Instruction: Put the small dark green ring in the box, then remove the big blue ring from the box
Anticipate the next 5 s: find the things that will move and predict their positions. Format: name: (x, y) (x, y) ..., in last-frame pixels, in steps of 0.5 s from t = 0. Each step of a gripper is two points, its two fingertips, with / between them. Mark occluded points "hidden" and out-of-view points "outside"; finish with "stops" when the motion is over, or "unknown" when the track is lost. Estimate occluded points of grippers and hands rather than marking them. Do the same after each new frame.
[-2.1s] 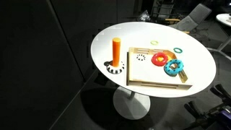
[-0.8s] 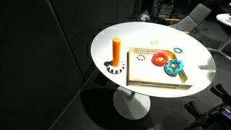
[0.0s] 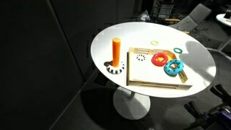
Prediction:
small dark green ring: (178, 50) (178, 50) (178, 50) (178, 50) (178, 50) (178, 50) (178, 50) (178, 50) (178, 50) (176, 46) (170, 39)
gripper: outside/(227, 19) outside/(225, 20) (229, 26)/(213, 26) (210, 35)/(196, 36) (200, 40)/(187, 41) (193, 44)/(181, 45) (188, 47)/(176, 48) (185, 49)/(174, 50) (182, 50)/(174, 51) (181, 46)/(172, 47) (174, 39)/(166, 39)

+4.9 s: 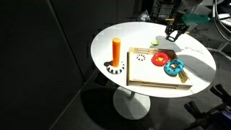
small dark green ring: (171, 39) (165, 40) (160, 54) stops
gripper: (175, 39)/(167, 39) (169, 41)/(161, 40) (177, 46)/(165, 47) (185, 48)/(173, 49) (186, 45)/(175, 48) (186, 45)/(175, 48) (186, 45)/(174, 48) (183, 48)/(172, 53) (183, 54)/(173, 60) (186, 57)/(175, 63) (187, 58)/(177, 65)

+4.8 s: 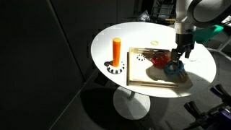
big blue ring: (174, 67) (174, 67) (175, 67) (176, 68) (175, 58) (185, 57) (195, 56) (204, 55) (199, 59) (200, 64) (203, 66)
gripper: (187, 58)/(177, 65) (187, 58)/(177, 65) (185, 61)/(178, 66) (183, 63)/(180, 65) (182, 54)/(178, 56) (198, 45)/(193, 47) (211, 44)/(206, 46) (213, 51)/(208, 53) (208, 57)/(202, 58) (210, 60)/(199, 60) (215, 59)/(199, 60)

